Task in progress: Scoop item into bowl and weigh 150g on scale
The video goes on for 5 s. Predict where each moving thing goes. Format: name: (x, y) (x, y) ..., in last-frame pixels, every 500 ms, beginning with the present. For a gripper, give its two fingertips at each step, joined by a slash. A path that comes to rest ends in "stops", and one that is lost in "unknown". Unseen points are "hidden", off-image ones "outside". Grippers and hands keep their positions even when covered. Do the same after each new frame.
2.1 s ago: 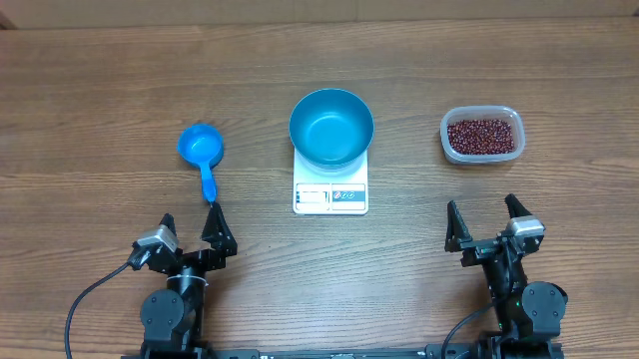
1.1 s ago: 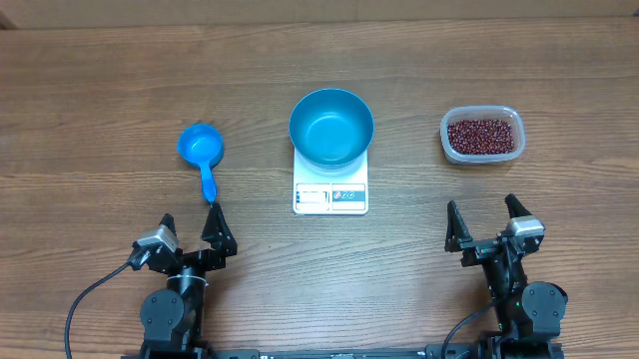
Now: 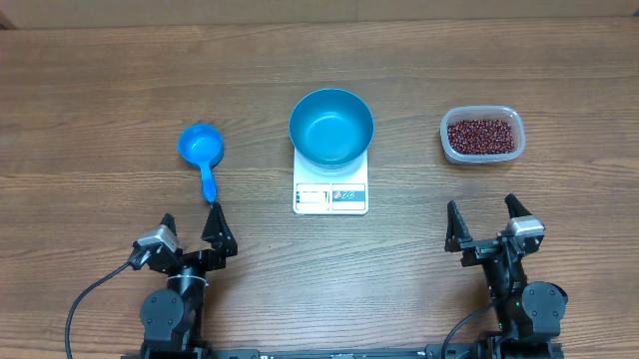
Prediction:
robot's left gripper: (173, 215)/(216, 204) (180, 226)/(229, 220) (150, 220)/(207, 208) (160, 209)/(215, 198) (168, 204)/(217, 187) (186, 188)/(224, 173) (199, 180)/(225, 170) (201, 176)/(224, 168) (202, 179)/(222, 171) (205, 179)/(219, 172) (206, 170)/(214, 166)

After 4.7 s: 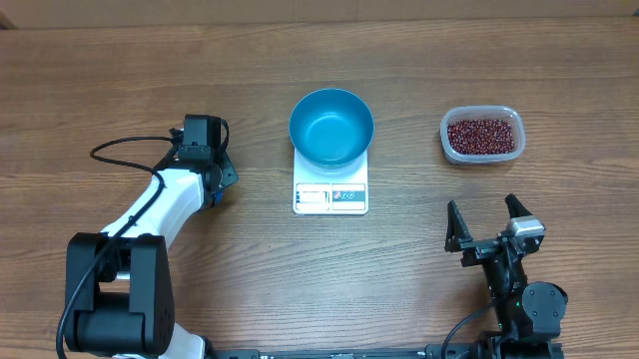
blue measuring scoop: (205, 154) (204, 140) (227, 116) (295, 117) (337, 130) (346, 142) (347, 145) (347, 145) (347, 145) (346, 146) (351, 148)
robot's left gripper: (206, 178)/(218, 172) (206, 165)/(213, 161) (222, 146)/(230, 143) (311, 136)/(319, 134) (343, 154)/(351, 149) (362, 167)/(368, 161) (364, 169)/(370, 162) (358, 169)/(364, 162) (351, 170)/(357, 164) (350, 170)/(356, 164) (342, 176)/(361, 156)
robot's right gripper: (452, 204)/(505, 196) (452, 204)/(505, 196) (452, 204)/(505, 196) (452, 204)/(505, 196) (429, 218)/(446, 212) (419, 236)/(420, 228) (412, 220)/(433, 224) (369, 194)/(397, 196) (364, 182)/(379, 182) (357, 177)/(371, 177) (362, 175)/(362, 175)

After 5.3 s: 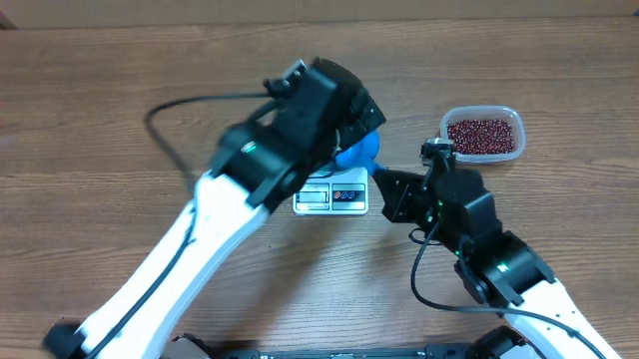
blue measuring scoop: (358, 151) (412, 132) (470, 137) (497, 118) (501, 98) (492, 90) stops
robot's left gripper: (326, 140)/(372, 104) (285, 141)/(346, 130) (289, 175)/(347, 175) (309, 188)/(358, 197) (343, 211)/(343, 211) (338, 197)/(338, 197) (338, 193)/(338, 193) stops
robot's right gripper: (380, 175)/(380, 175) (437, 174)/(437, 174) (487, 187)/(487, 187) (495, 172)/(495, 172) (515, 122)/(515, 122) (508, 111)/(508, 111) stops

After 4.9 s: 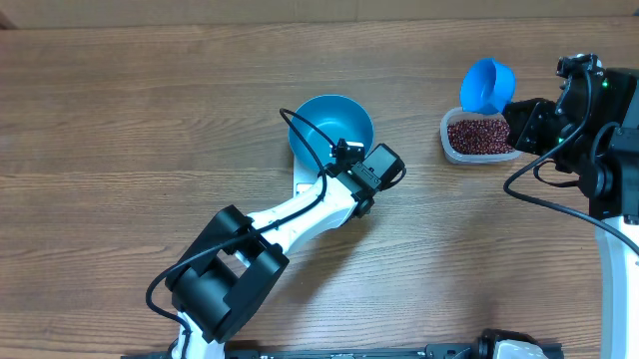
blue measuring scoop: (491, 90) (491, 90) (491, 90) (497, 101) (508, 112) (513, 114) (513, 114) (510, 119) (508, 123) hidden hidden
robot's left gripper: (338, 190)/(338, 190) (337, 192)/(337, 192) (334, 195)/(334, 195) (353, 128)/(353, 128) (232, 155)/(232, 155) (228, 134)/(228, 134) (248, 145)/(279, 166) (240, 139)/(287, 172) stops
robot's right gripper: (508, 112)/(508, 112) (508, 112)/(508, 112) (508, 112)/(508, 112) (510, 117)/(510, 117) (527, 132)/(527, 132) (519, 132)/(519, 132) (520, 132)/(520, 132) (506, 125)/(506, 125) (509, 119)/(509, 119) (510, 126)/(510, 126) (513, 119)/(513, 119)

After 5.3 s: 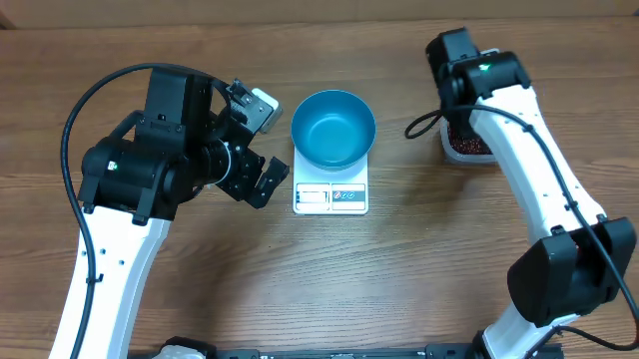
robot's right gripper: (498, 124)/(498, 124) (483, 135)/(483, 135) (478, 136)/(478, 136) (460, 145)/(460, 145) (450, 147)/(450, 147) (464, 143)/(464, 143) (471, 139)/(471, 139) (473, 139)/(473, 139) (490, 134)/(490, 134) (496, 133)/(496, 133) (502, 136)/(502, 136)

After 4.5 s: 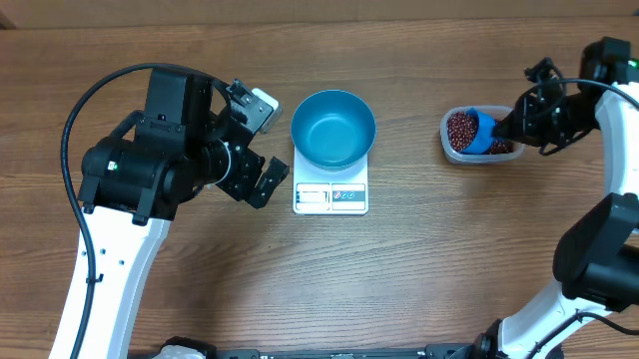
blue measuring scoop: (481, 131) (485, 132) (482, 132) (482, 131) (488, 126) (473, 122) (422, 114) (372, 106) (351, 108) (351, 117) (349, 120)
robot's right gripper: (496, 133)/(496, 133) (502, 136)/(502, 136) (494, 138)/(494, 138) (506, 137)/(506, 137) (521, 134)/(521, 134) (529, 135)/(529, 135) (468, 123)/(468, 123) (404, 111)/(404, 111) (377, 123)/(377, 123) (371, 119)/(371, 119) (362, 124)/(363, 124)

